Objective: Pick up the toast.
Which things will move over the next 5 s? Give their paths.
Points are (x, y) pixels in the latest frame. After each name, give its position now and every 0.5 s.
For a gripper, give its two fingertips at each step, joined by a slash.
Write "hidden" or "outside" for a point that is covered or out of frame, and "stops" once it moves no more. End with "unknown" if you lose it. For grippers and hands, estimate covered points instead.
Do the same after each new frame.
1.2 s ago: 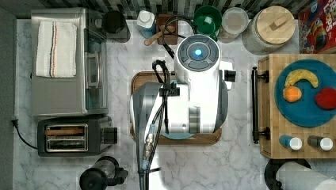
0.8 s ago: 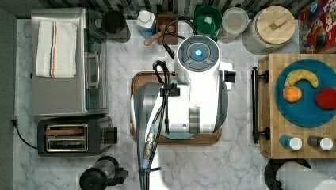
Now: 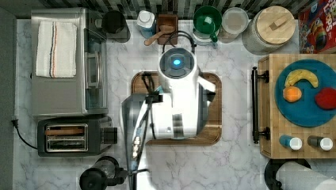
gripper: (180, 103)/(178, 98) (157, 102)/(156, 97) (133, 112)/(132, 108) (102, 125)/(99, 107) (83, 135)/(79, 108) (71, 139)/(71, 111) (52, 146)/(52, 119) (59, 136)/(61, 110) (56, 136)/(59, 110) (63, 134)/(65, 114) (67, 131)/(69, 122)

